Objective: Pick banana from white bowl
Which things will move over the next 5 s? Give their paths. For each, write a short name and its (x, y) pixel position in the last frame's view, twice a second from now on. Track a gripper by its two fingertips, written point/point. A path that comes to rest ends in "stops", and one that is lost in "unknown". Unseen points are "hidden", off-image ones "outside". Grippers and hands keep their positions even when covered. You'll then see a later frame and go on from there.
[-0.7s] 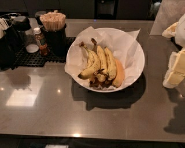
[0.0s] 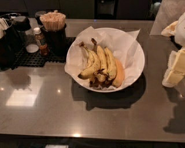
robot gripper: (162, 34)/(166, 85) (141, 28)/(151, 79) (122, 27)/(135, 79) (105, 28)/(119, 84) (89, 28)/(101, 89) (87, 30)/(99, 91) (82, 36)/(91, 96) (75, 41)/(85, 94) (68, 46)/(78, 92) (68, 59)/(72, 80) (68, 67)/(69, 74)

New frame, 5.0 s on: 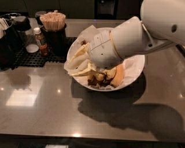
curved yellow banana: (90, 60) (90, 62) (90, 62) (90, 62) (90, 62) (91, 60) (92, 58) (91, 55) (88, 51) (95, 43) (95, 39)
robot gripper: (68, 67)/(69, 74) (66, 57)/(75, 91) (69, 52)/(80, 102) (73, 52)/(82, 105) (77, 61)/(80, 97) (79, 60)/(82, 85) (82, 60)/(84, 73) (81, 52)/(82, 64) (83, 37)/(83, 48) (94, 27)/(92, 41) (99, 19)/(97, 37)

